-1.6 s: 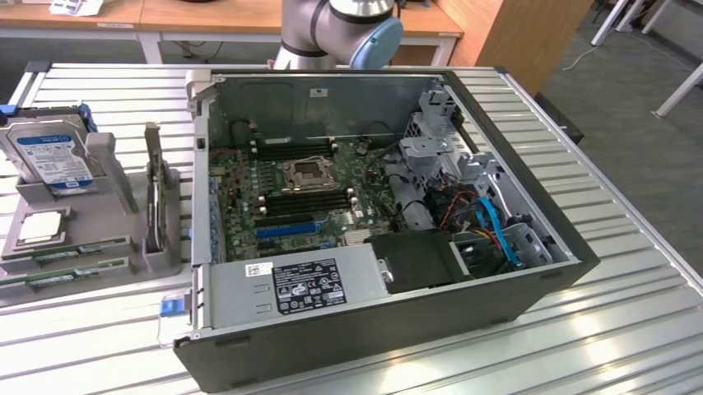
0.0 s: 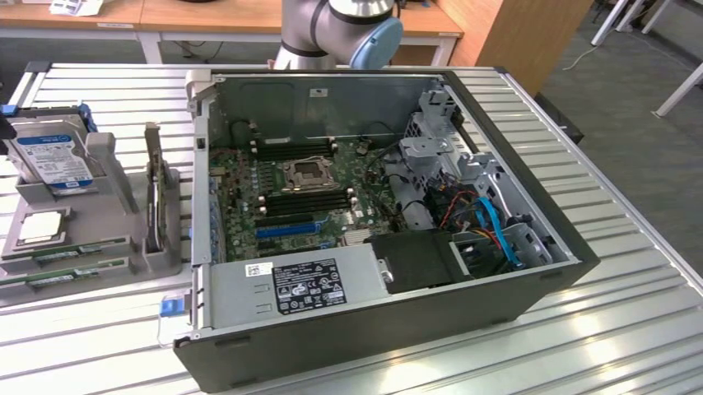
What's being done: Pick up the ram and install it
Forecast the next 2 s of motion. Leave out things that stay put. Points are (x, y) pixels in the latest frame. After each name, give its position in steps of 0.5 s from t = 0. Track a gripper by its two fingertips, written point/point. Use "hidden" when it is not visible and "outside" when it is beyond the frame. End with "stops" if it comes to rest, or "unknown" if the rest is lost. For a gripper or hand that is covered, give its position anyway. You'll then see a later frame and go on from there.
black robot gripper: (0, 157)/(5, 153) (1, 160)/(8, 155) (1, 162)/(10, 158) (2, 165)/(12, 161) (2, 167)/(14, 164)

